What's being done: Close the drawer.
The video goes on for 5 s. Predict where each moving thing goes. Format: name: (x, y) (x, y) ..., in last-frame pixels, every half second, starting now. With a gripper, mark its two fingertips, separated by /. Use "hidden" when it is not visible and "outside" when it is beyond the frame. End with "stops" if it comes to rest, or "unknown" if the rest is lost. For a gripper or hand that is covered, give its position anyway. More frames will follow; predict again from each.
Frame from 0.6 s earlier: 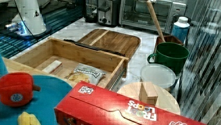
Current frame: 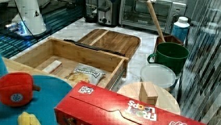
wooden drawer with black handle: (74, 65) (74, 65) (74, 65) (74, 65) (74, 65) (74, 65) (74, 65) (74, 65) (73, 66) (69, 69) (60, 76)
small white and red box: (52, 68) (52, 68) (52, 68) (52, 68) (52, 68) (52, 68) (52, 68) (52, 68) (50, 70) (48, 71) hidden
robot gripper: outside outside outside (109, 12)/(110, 11) (108, 22)/(109, 21) (107, 31)/(108, 30) (104, 40)/(105, 39) (98, 46)/(99, 46) (96, 50)/(97, 49) (94, 54)/(95, 53) (86, 63)/(87, 62)

